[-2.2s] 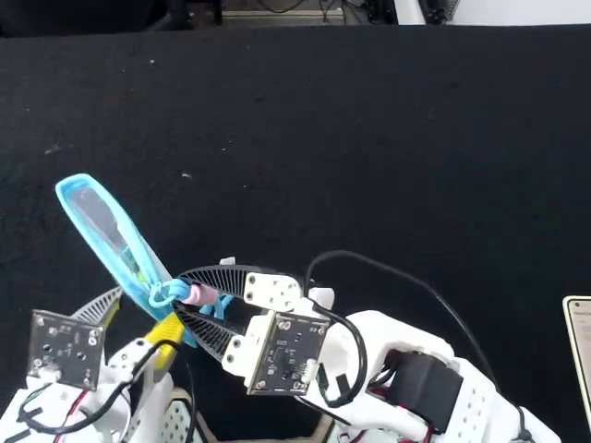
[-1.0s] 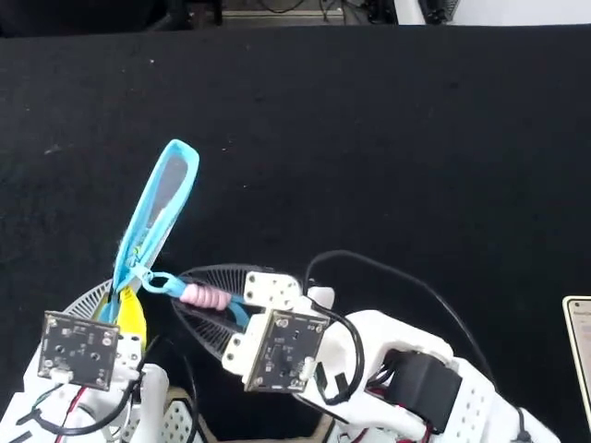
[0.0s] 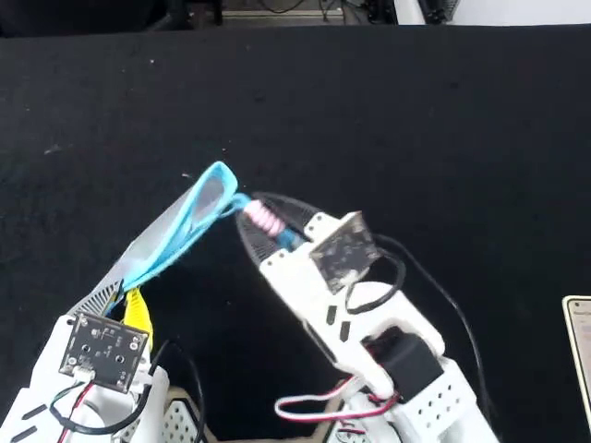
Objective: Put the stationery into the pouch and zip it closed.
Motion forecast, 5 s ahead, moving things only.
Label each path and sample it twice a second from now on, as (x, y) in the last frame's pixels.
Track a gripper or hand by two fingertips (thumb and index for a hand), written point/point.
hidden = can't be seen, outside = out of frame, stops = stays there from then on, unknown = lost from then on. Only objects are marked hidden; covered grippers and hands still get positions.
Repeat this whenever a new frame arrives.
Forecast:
blue-trimmed translucent zipper pouch: (168, 238) (185, 237) (231, 240) (203, 245) (189, 246) (186, 248) (179, 234) (169, 236) (164, 240) (170, 249) (174, 256)
left gripper: (122, 280)/(135, 287) (120, 280)/(131, 286) (112, 283)/(118, 285) (113, 283)/(127, 287) (114, 292)/(163, 305) (149, 303)/(200, 332) (158, 267)/(209, 286) (133, 254)/(184, 269) (135, 252)/(159, 257) (150, 262)/(168, 271) (162, 270)/(175, 282)
right gripper: (237, 211)/(252, 193) (269, 175)/(288, 163) (288, 159)/(306, 151) (220, 183)/(237, 166) (191, 176)/(205, 156) (186, 174)/(199, 154) (188, 177)/(200, 158) (188, 177)/(200, 158) (190, 186)/(202, 167) (196, 227)/(211, 202) (201, 259)/(219, 229)

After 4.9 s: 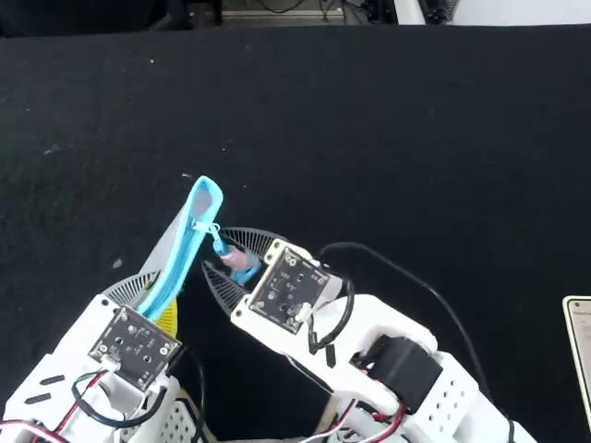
blue-trimmed translucent zipper pouch: (174, 256) (174, 256) (176, 256) (177, 255) (177, 254) (177, 254) (176, 254) (163, 242) (135, 211) (110, 179) (165, 159)
left gripper: (162, 270)/(175, 282) (162, 270)/(175, 282) (165, 270)/(177, 282) (167, 269)/(180, 281) (168, 269)/(180, 281) (169, 269)/(181, 281) (168, 270)/(180, 282) (155, 260)/(167, 270) (127, 234)/(140, 240) (104, 193)/(121, 199) (174, 149)/(188, 158)
right gripper: (201, 260)/(219, 230) (205, 249)/(221, 227) (219, 227)/(230, 214) (231, 203)/(242, 188) (237, 185)/(249, 169) (242, 173)/(254, 157) (244, 200)/(265, 172) (254, 239)/(282, 202) (274, 233)/(284, 224) (279, 235)/(290, 227) (277, 233)/(289, 222)

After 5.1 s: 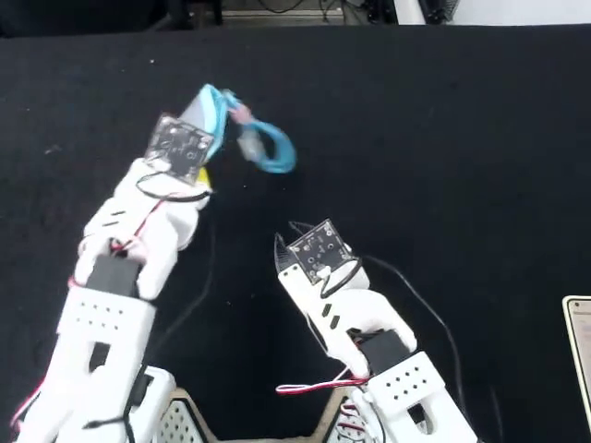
blue-trimmed translucent zipper pouch: (175, 155) (172, 171) (180, 179) (189, 180) stops
left gripper: (187, 140)/(201, 150) (210, 137)/(229, 150) (211, 139)/(245, 157) (174, 181)/(212, 200) (139, 235)/(172, 250) (139, 265)/(164, 275) (148, 276)/(163, 285) stops
right gripper: (277, 233)/(289, 221) (277, 233)/(289, 221) (277, 233)/(289, 221) (277, 233)/(289, 221) (280, 233)/(291, 224) (288, 236)/(297, 230) (341, 258)/(349, 255) (351, 270)/(359, 267) (344, 295)/(352, 293) stops
human hand: outside outside outside outside outside outside outside outside outside (560, 402)/(589, 406) (571, 421)/(589, 414)

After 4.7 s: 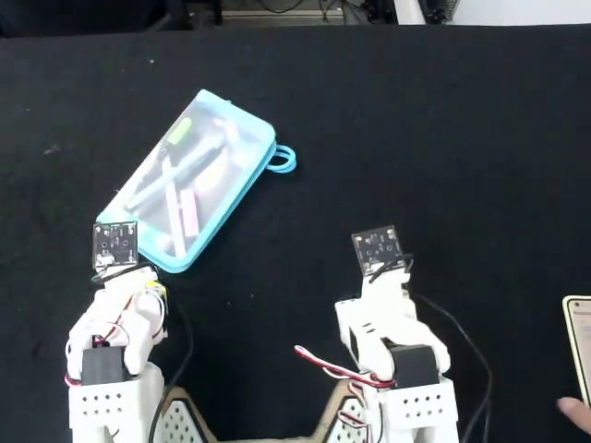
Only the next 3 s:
human hand: (560, 402)/(589, 406) (578, 434)/(589, 420) outside outside outside outside outside

